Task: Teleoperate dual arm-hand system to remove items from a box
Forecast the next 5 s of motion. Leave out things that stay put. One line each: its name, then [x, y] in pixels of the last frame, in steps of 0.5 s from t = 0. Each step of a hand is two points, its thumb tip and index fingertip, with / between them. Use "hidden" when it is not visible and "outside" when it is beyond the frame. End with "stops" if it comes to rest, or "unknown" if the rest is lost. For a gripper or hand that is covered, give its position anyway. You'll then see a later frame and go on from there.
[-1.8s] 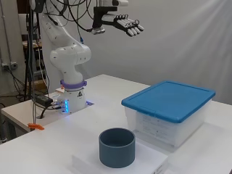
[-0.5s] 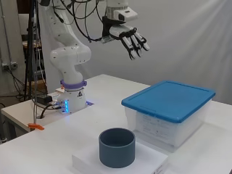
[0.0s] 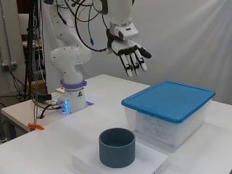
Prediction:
blue plastic lid: [170, 100] [170, 100] [170, 100] [170, 100] [170, 100] [170, 100] [174, 99] [178, 96] [181, 84] [180, 75] [170, 77]
clear plastic storage box: [168, 116] [168, 116] [168, 116] [168, 116] [168, 116] [168, 116] [171, 114] [174, 112] [177, 109] [178, 107] [178, 107]
five-fingered robot hand: [150, 57]/[146, 71] [147, 78]/[134, 96] [141, 76]/[128, 94] [142, 95]/[129, 116] [148, 104]/[136, 128] [154, 104]/[147, 131] [157, 100]/[151, 117] [157, 98]/[151, 112] [169, 82]/[169, 90] [176, 71]/[179, 78] [177, 57]/[187, 62]

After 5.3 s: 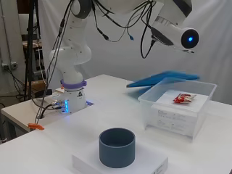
blue plastic lid: [163, 79] [158, 85] hidden hidden hidden hidden hidden hidden hidden hidden hidden
five-fingered robot hand: [177, 48]/[192, 52] [170, 48]/[182, 52] [162, 54]/[169, 57] [164, 50]/[171, 55] [166, 48]/[182, 60] [172, 56]/[191, 61] [173, 63]/[192, 68] [173, 70]/[191, 78] [178, 74]/[197, 82] [184, 79]/[204, 89] [184, 83]/[202, 94]

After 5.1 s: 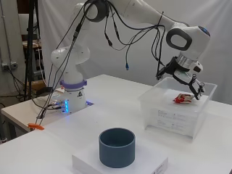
red and white snack packet: [184, 99] [173, 91] [171, 88] [169, 69] [157, 61] [147, 66] [138, 81] [125, 99] [112, 119] [113, 128] [114, 137]
five-fingered robot hand: [183, 84]/[201, 95] [177, 92]/[187, 96] [176, 88]/[185, 91] [174, 68]/[183, 71] [162, 59]/[172, 62] [153, 64]/[163, 67] [144, 78]/[155, 82] [132, 95]/[141, 101] [120, 112]/[127, 122] [126, 111]/[134, 126] [133, 110]/[140, 130]

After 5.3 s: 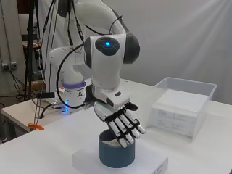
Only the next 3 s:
five-fingered robot hand: [137, 109]/[144, 132] [143, 100]/[150, 122] [148, 91]/[156, 112] [158, 66]/[169, 83] [170, 35]/[184, 45] [171, 34]/[186, 42] [170, 38]/[185, 44]

